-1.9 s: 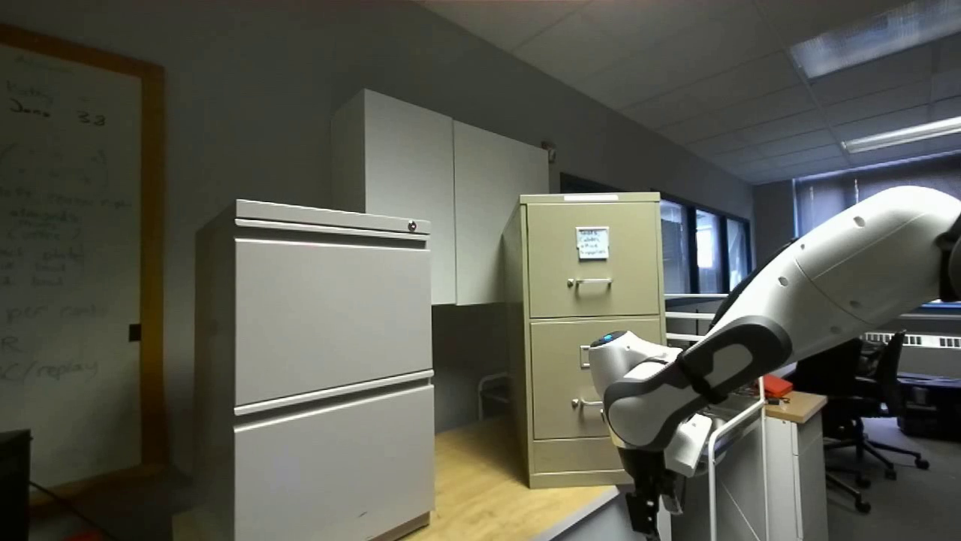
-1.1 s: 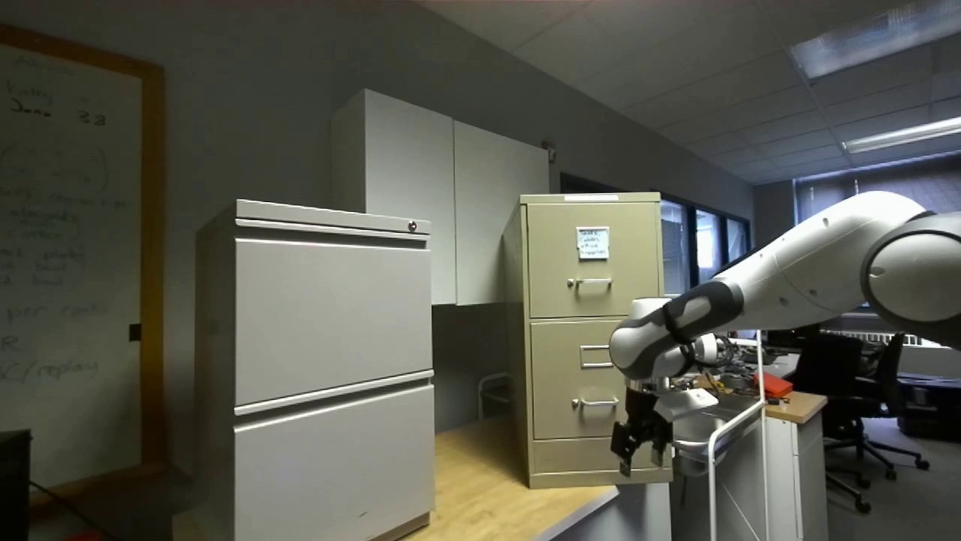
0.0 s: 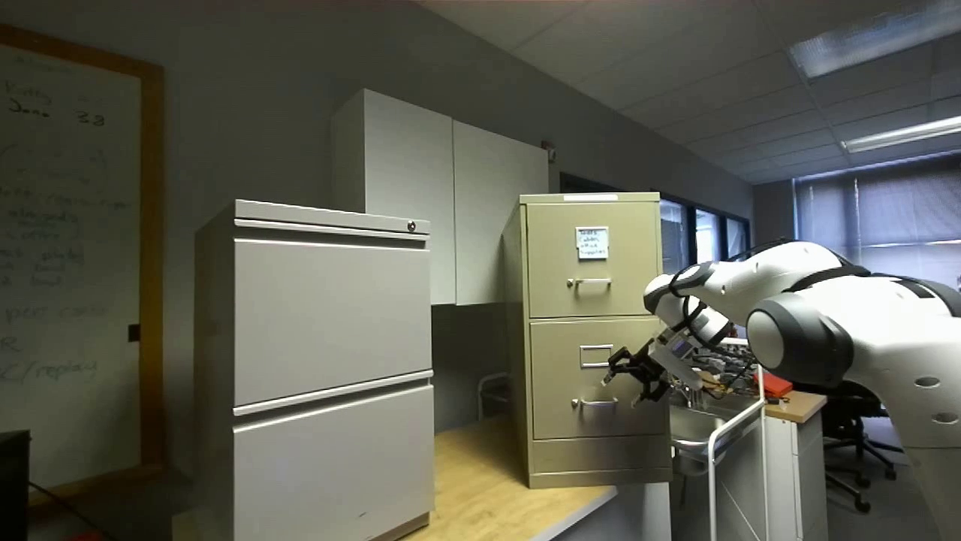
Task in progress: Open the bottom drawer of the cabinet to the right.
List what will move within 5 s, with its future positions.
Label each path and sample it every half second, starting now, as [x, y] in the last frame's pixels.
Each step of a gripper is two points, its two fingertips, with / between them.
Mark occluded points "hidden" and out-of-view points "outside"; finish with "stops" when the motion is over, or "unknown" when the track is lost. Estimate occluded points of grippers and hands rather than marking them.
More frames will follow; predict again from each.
gripper: [633, 405]/[606, 384] [629, 420]/[603, 396] [634, 431]/[606, 408] [629, 417]/[609, 406] [619, 407]/[611, 406] [619, 407]/[612, 406] [619, 410]/[612, 408] [620, 410]/[613, 409] [625, 413]/[618, 413] stops

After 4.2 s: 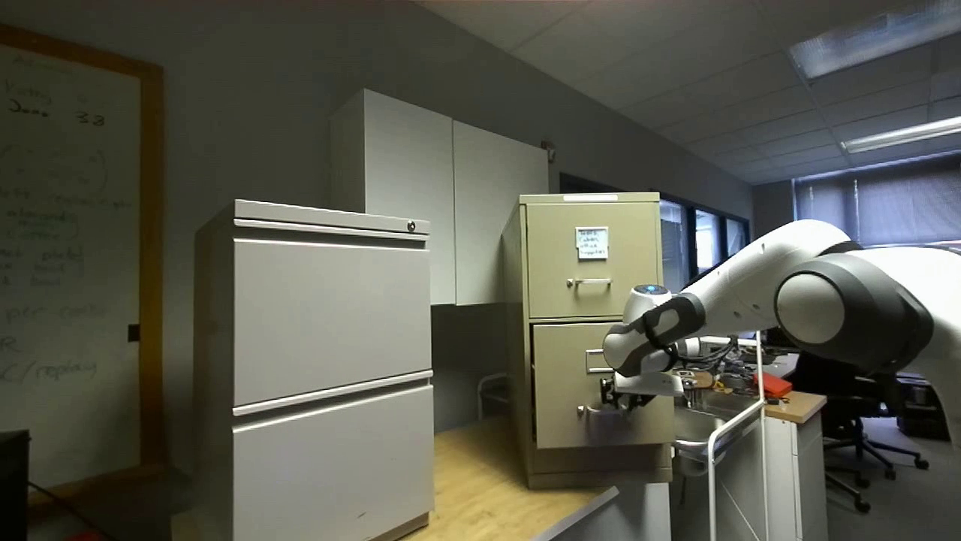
gripper: [626, 414]/[619, 414] [627, 418]/[620, 414] [622, 419]/[616, 414] [623, 421]/[616, 417] [626, 423]/[619, 417] [625, 425]/[621, 418] [633, 423]/[628, 415] [697, 490]/[691, 480] [680, 519]/[672, 508] [692, 515]/[658, 493] [715, 470]/[667, 459]

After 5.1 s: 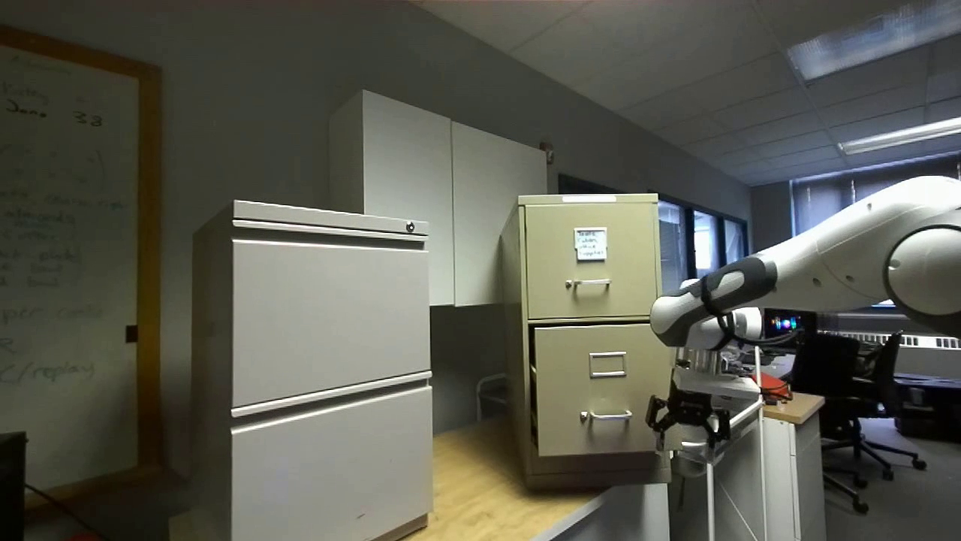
gripper: [711, 459]/[665, 451] [668, 434]/[632, 429] [660, 426]/[630, 410] [653, 432]/[625, 410] [647, 439]/[619, 415] [645, 432]/[622, 418] [631, 420]/[623, 418] [632, 419]/[625, 418] [638, 425]/[631, 425] stops

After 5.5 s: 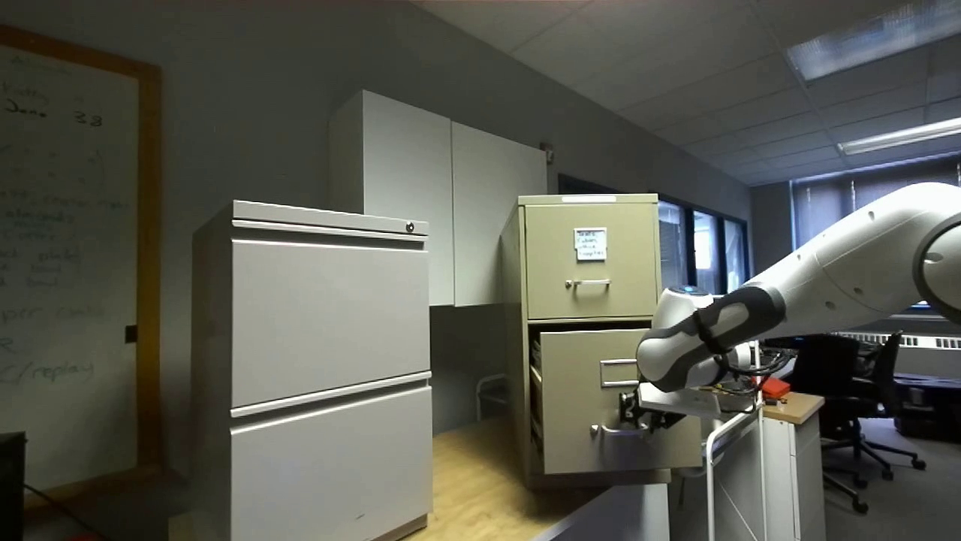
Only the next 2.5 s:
beige metal file drawer: [616, 400] [621, 405] [628, 412] [637, 417] stops
gripper: [647, 436]/[640, 435] [654, 446]/[646, 443] [662, 457]/[654, 453] [671, 469]/[663, 463] [688, 496]/[655, 475] [695, 494]/[652, 471]

